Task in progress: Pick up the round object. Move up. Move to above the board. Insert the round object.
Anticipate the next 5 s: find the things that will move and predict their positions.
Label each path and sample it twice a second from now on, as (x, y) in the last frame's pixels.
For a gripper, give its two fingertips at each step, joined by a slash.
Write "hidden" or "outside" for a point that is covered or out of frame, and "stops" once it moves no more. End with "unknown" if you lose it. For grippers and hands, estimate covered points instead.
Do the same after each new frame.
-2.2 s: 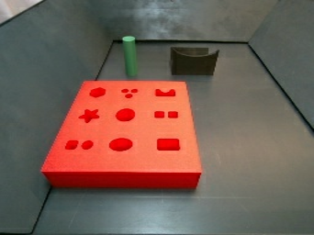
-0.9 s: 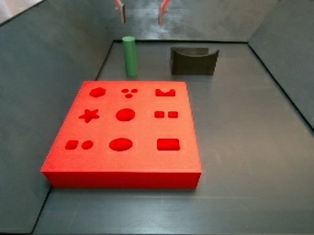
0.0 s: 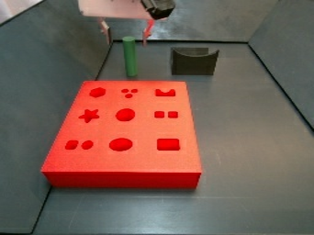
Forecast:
green cylinder: (130, 56) (130, 56) (127, 56) (124, 56) (124, 53) (125, 37) (134, 18) (142, 3) hidden hidden hidden
gripper: (145, 46)/(114, 44) (141, 48)/(110, 46) (132, 47)/(118, 47) (132, 47)/(118, 47) (133, 46)/(119, 45) (131, 28)/(116, 28) (142, 6)/(127, 6) outside outside outside outside

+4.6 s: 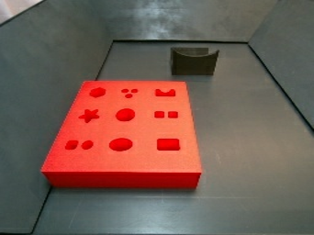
green cylinder: hidden hidden (148, 0) (148, 0) (146, 3) (143, 35) (124, 69) (118, 85) (116, 87) (114, 89) (113, 91)
gripper: outside outside outside outside outside (157, 20)/(130, 20) (134, 58)/(110, 58) (130, 71)/(107, 71) (127, 74)/(104, 74) (125, 76)/(102, 76) (125, 78)/(102, 78)

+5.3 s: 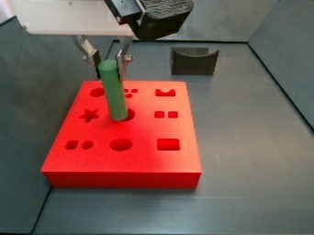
green cylinder: (113, 90) (115, 90) (118, 91) (120, 92) (122, 96) (123, 99) (124, 101) (122, 102) (121, 105) (125, 109) (126, 113)
gripper: (125, 78)/(102, 77) (126, 77)/(104, 77) (129, 78)/(107, 78) (132, 79)/(109, 78) (133, 84)/(111, 83) (133, 87)/(112, 86) (134, 88)/(113, 87) (132, 89)/(111, 89) (130, 93)/(108, 93) (136, 99)/(115, 98) (136, 105)/(116, 103)

